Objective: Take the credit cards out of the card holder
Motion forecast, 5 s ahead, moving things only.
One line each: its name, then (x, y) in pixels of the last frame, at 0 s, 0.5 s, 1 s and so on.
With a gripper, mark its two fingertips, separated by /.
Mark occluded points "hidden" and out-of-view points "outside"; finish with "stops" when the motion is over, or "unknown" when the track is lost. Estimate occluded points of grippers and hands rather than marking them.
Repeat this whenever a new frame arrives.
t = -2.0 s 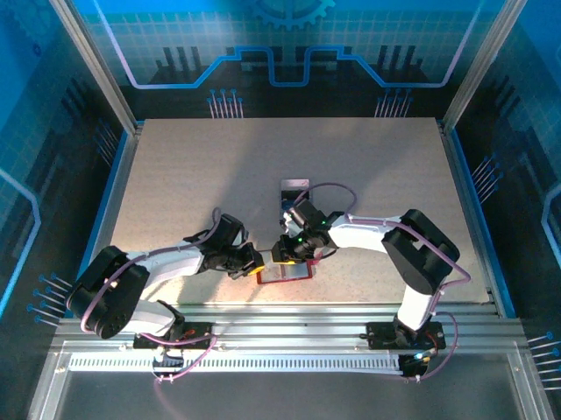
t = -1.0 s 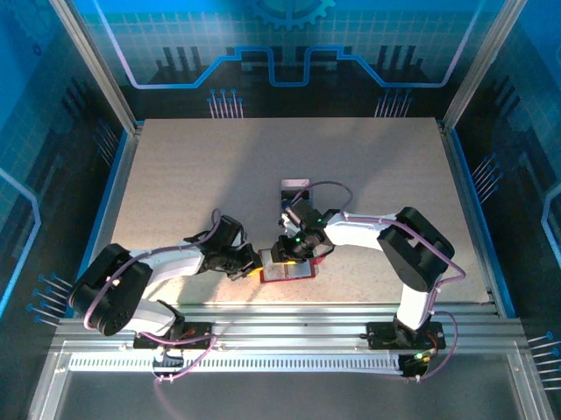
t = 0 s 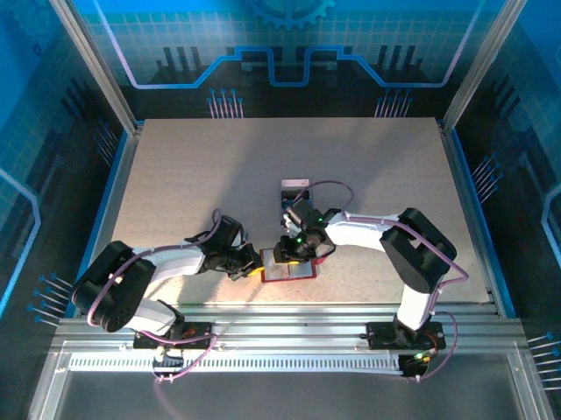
pale pink credit card: (277, 265) (277, 265) (278, 265) (279, 265) (279, 265) (281, 264) (285, 262) (289, 261) (295, 261) stops
robot's right gripper: (278, 262)/(286, 262) (277, 258)/(286, 258) (280, 261)/(288, 262) (283, 262)/(290, 263) (284, 263)/(290, 264) (286, 263)/(288, 264) (286, 261)/(288, 262) (293, 258)/(294, 259) (303, 259)/(304, 259) (303, 259)/(304, 259) (295, 261)/(298, 261)

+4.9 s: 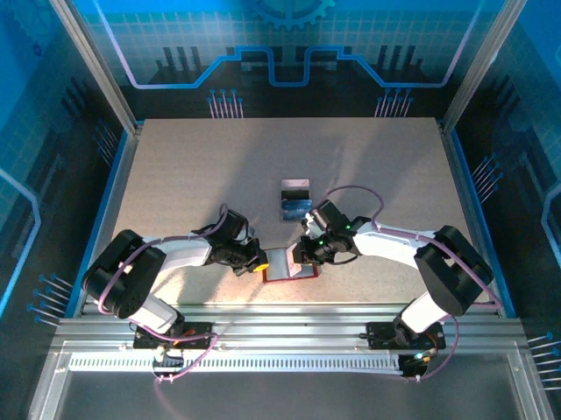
pale pink credit card: (296, 259) (296, 258) (302, 247) (307, 231) (305, 210) (300, 186) (297, 182) hidden hidden hidden (295, 184)
robot's left gripper: (267, 265)/(267, 265) (267, 265)/(267, 265) (266, 266)/(268, 265) (260, 265)/(264, 263) (258, 264)/(262, 262) (255, 263)/(260, 260) (249, 266)/(255, 262) (246, 267)/(252, 263) (243, 268)/(253, 262) (230, 263)/(256, 250) (204, 238)/(234, 231)
robot's right gripper: (295, 261)/(298, 261) (297, 261)/(298, 261) (305, 246)/(305, 246) (313, 235)/(313, 235) (314, 212)/(314, 212) (305, 184)/(305, 184) (301, 176)/(301, 176) (300, 183)/(300, 181) (302, 182)/(303, 174) (316, 201)/(324, 172) (340, 215)/(359, 192)

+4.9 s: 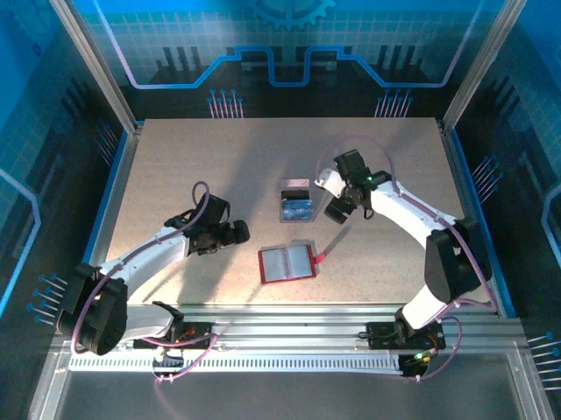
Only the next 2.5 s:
robot's left gripper: (214, 243)/(242, 235) (176, 216)/(208, 210) (179, 202)/(209, 201) (180, 197)/(209, 196) (183, 193)/(212, 193) (183, 193)/(212, 193)
robot's right gripper: (334, 211)/(351, 186) (348, 225)/(371, 207) (355, 203)/(383, 192) (358, 196)/(387, 189) stops

